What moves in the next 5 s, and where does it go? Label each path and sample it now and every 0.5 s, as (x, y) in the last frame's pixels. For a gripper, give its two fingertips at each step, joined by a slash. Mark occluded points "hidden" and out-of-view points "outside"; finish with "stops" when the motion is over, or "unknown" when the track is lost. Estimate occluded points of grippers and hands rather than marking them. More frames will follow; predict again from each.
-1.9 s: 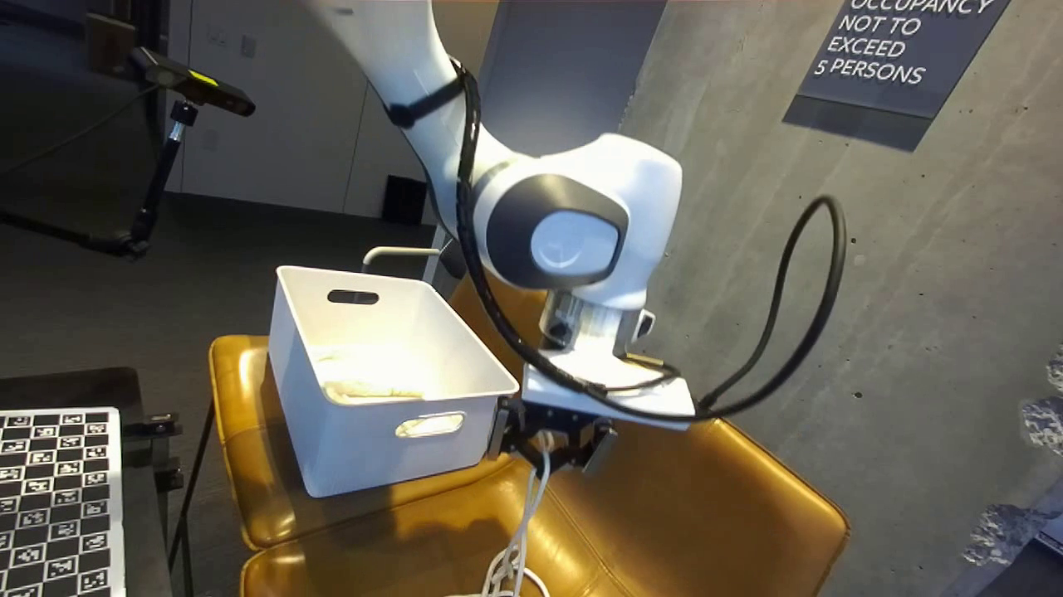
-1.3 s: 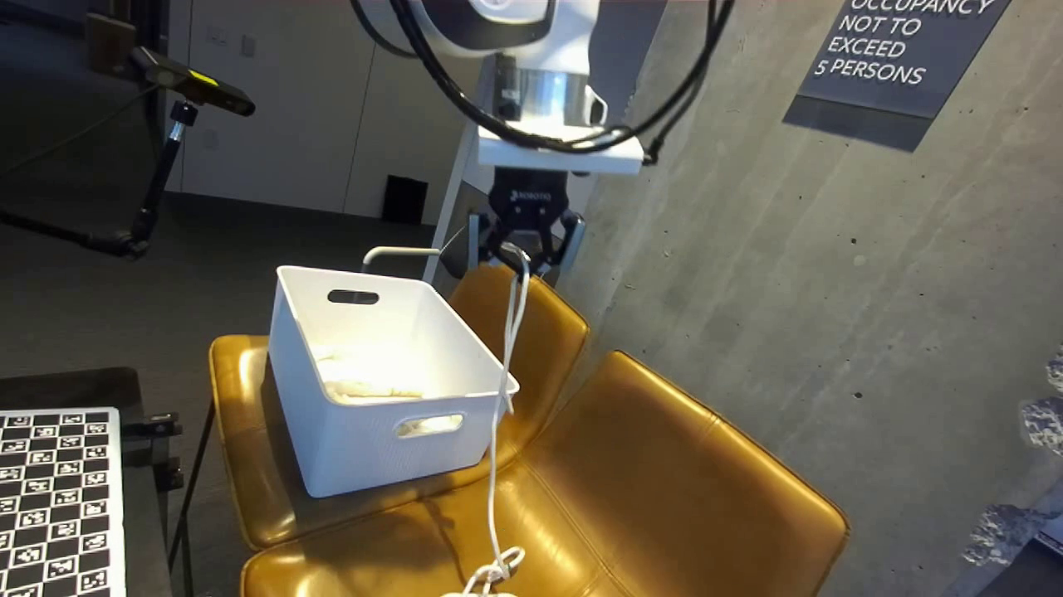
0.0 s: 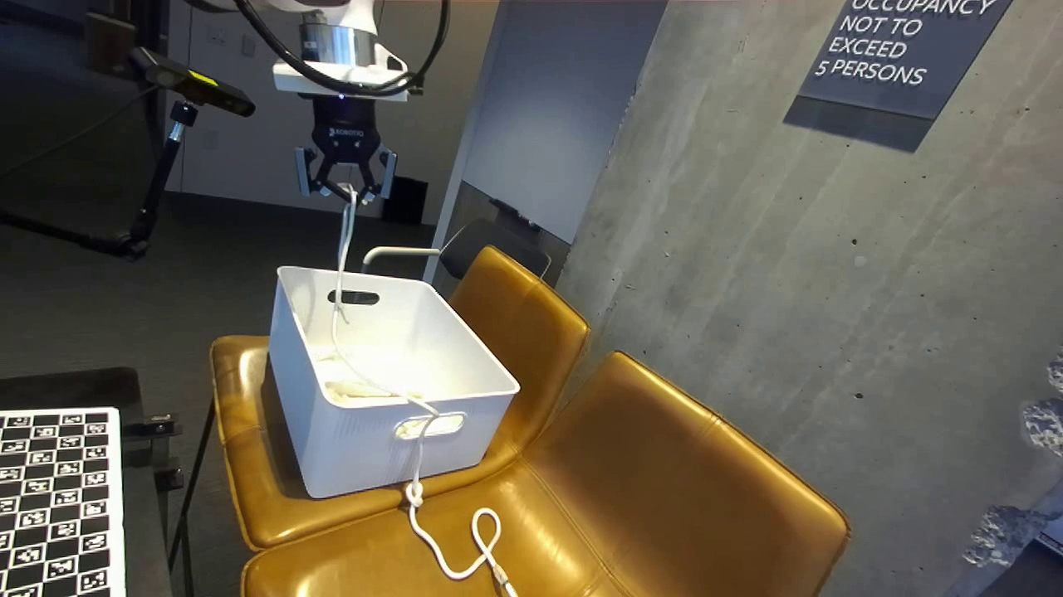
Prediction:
white rope: (404, 406) (413, 440) (419, 461) (419, 461) (419, 461) (419, 461) (419, 461) (422, 464) (416, 469) (428, 422) (442, 367)
gripper: (354, 217)/(354, 217) (402, 258)/(391, 258) (439, 300)/(393, 298) (484, 391)/(410, 383) (511, 479)/(436, 471) (532, 540)/(464, 535) (529, 571)/(470, 564) (520, 589)/(494, 585) outside (528, 483)/(528, 483) (519, 300)/(519, 300)

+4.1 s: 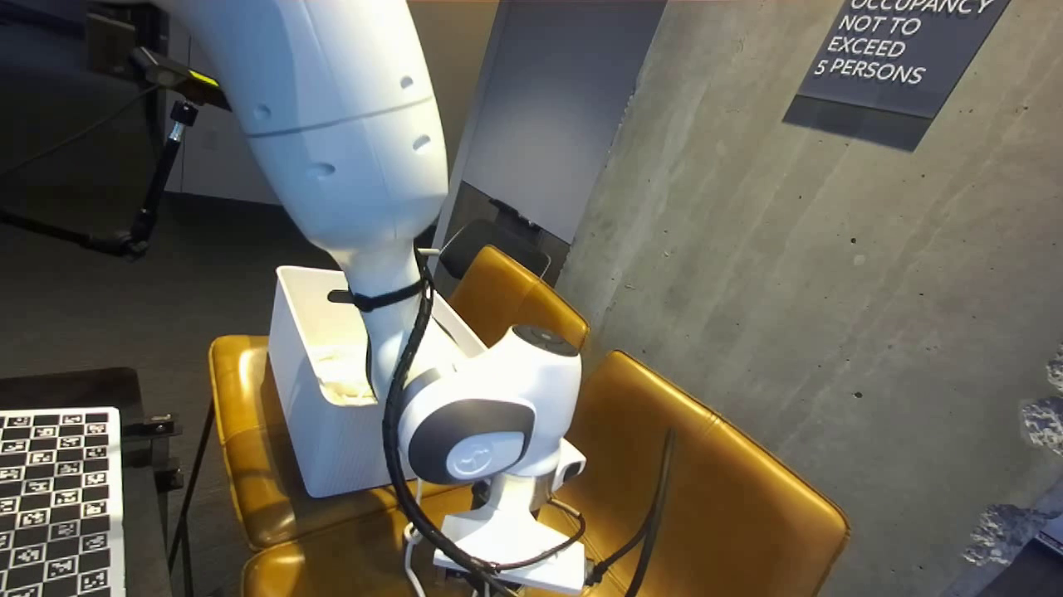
white rope: (415, 469) (429, 414) (444, 359) (450, 315) (427, 317) (404, 319) (392, 322) (396, 326) (401, 331) (400, 337) (397, 344)
gripper: outside (533, 459)/(533, 459) (510, 280)/(510, 280) (429, 140)/(429, 140) (397, 128)/(397, 128) (429, 219)/(429, 219) (423, 234)/(423, 234) (430, 240)/(400, 237) (441, 239)/(382, 231) (426, 239)/(367, 227) (406, 242)/(348, 221)

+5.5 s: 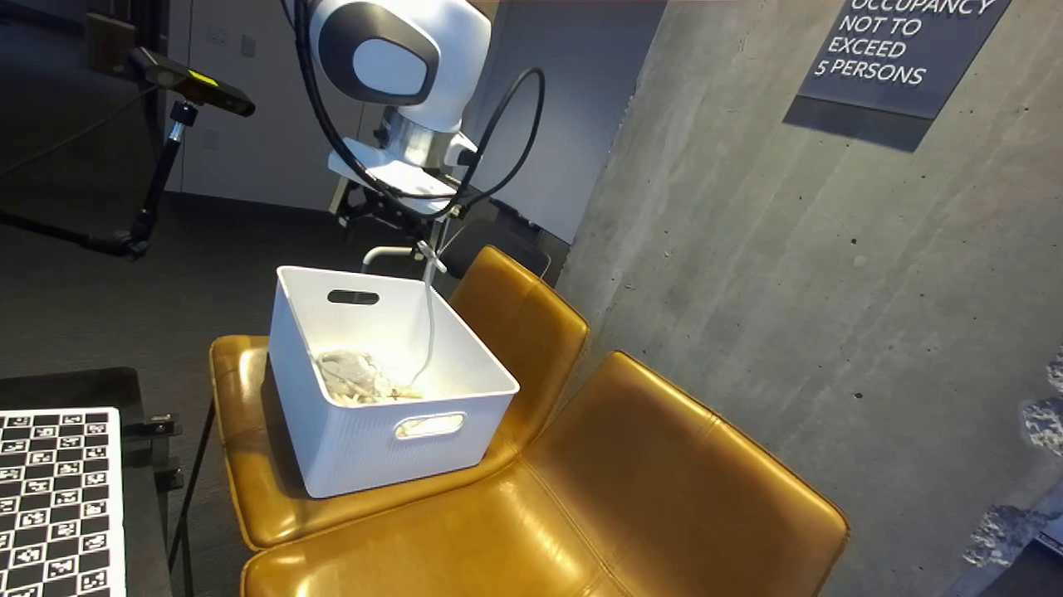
white rope: (395, 353) (393, 357) (391, 368) (375, 379) (380, 384) (386, 385) (391, 391) (394, 394) (398, 395) stops
white plastic bin: (389, 381) (389, 381) (389, 381) (389, 381) (393, 383) (394, 383) (395, 392) (395, 396) stops
gripper: (406, 268)/(349, 244) (397, 279)/(341, 254) (392, 318)/(334, 292) (355, 359)/(297, 329) (360, 378)/(304, 347) (392, 385)/(337, 353) (413, 404)/(361, 370) (426, 407)/(376, 374) (440, 394)/(388, 365) (446, 417)/(388, 394) (445, 418)/(384, 399)

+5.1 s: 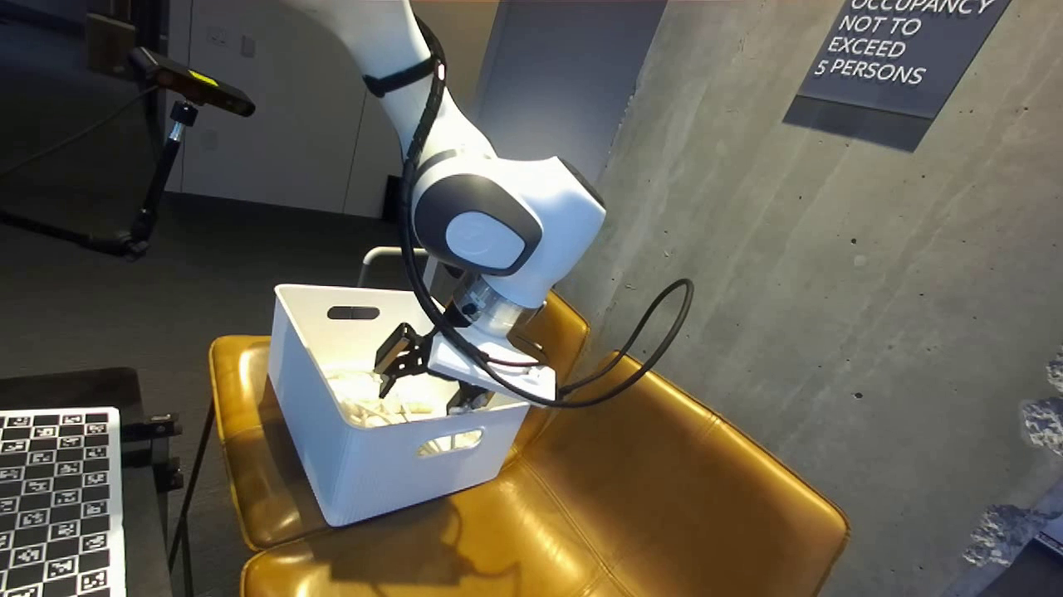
white plastic bin: (395, 403) (395, 403) (395, 403) (397, 401) (398, 400) (409, 392) (417, 385) (417, 387) stops
gripper: (445, 414)/(384, 397) (455, 404)/(386, 387) (436, 403)/(364, 388) (391, 427)/(322, 415) (390, 428)/(321, 417) (399, 414)/(331, 405) (398, 389)/(333, 383) (398, 397)/(333, 389) (403, 403)/(338, 393) (421, 374)/(357, 359) (419, 383)/(359, 366)

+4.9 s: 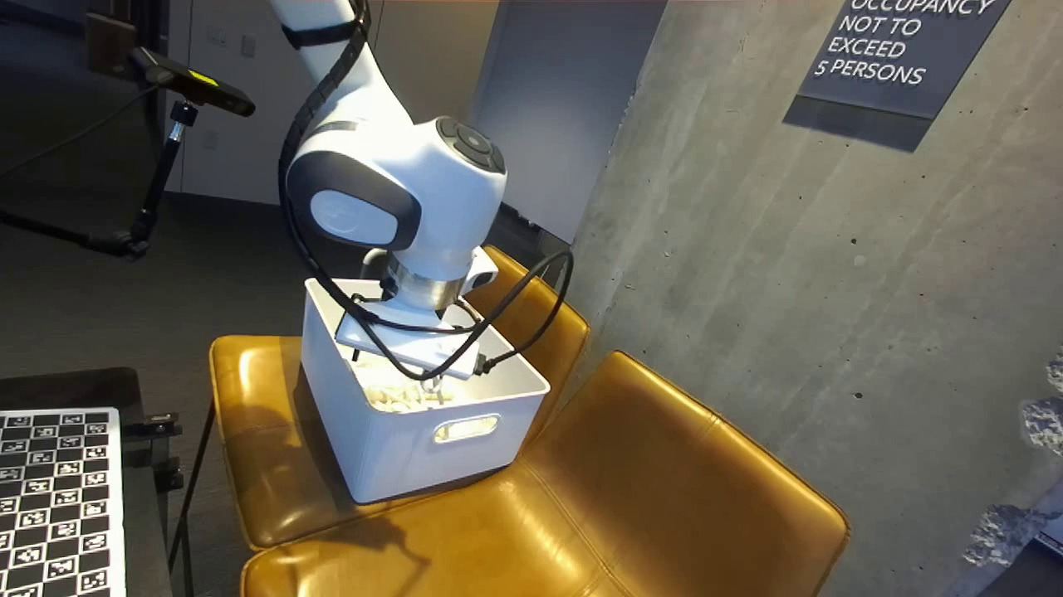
white rope: (405, 395) hidden hidden (405, 420) (397, 420) hidden hidden (385, 380) (385, 381) (385, 381) hidden
white plastic bin: (419, 390) (405, 403) (393, 415) (389, 416) (389, 416) (387, 416) (383, 399) (379, 373) stops
gripper: (420, 375)/(358, 359) (434, 406)/(375, 390) (432, 437)/(370, 423) (457, 398)/(392, 388) (459, 412)/(390, 399) (436, 433)/(369, 419) (428, 413)/(364, 398) (401, 379)/(341, 365) (398, 353)/(337, 341) (405, 373)/(342, 359) (412, 398)/(349, 380)

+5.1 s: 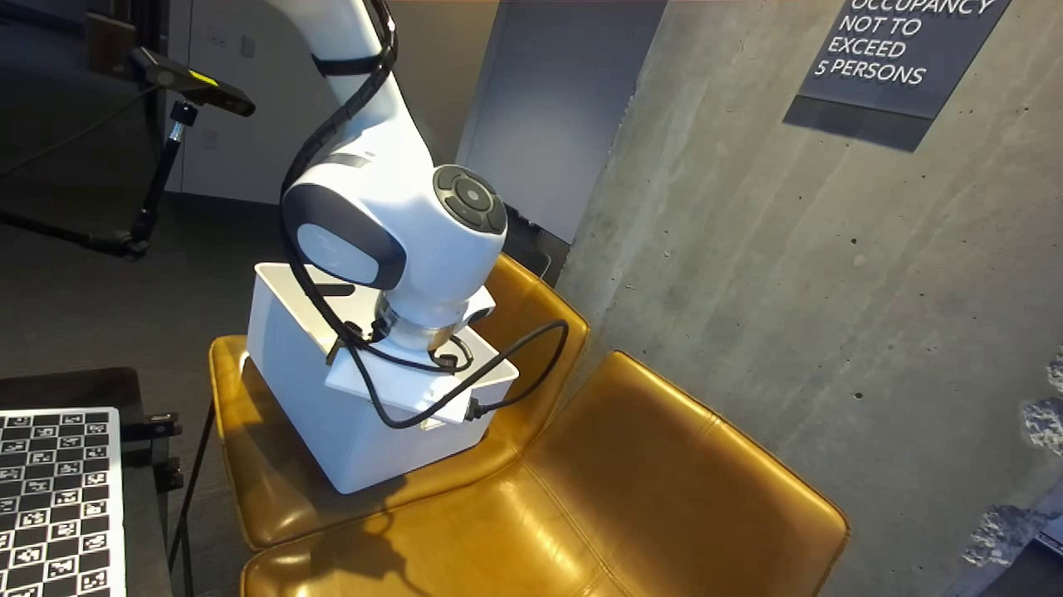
white rope: hidden hidden (385, 385) (385, 385) hidden hidden hidden (385, 419) stops
white plastic bin: (379, 375) (379, 375) (379, 375) (379, 375) (380, 376) (381, 395) (382, 413) (382, 423) stops
gripper: (412, 397)/(349, 379) (409, 364)/(348, 348) (392, 379)/(332, 364) (412, 385)/(352, 370) (413, 401)/(350, 387) (420, 408)/(356, 395) (446, 435)/(379, 421) (454, 433)/(387, 417) (462, 433)/(394, 416) (472, 429)/(405, 410) (489, 415)/(420, 392)

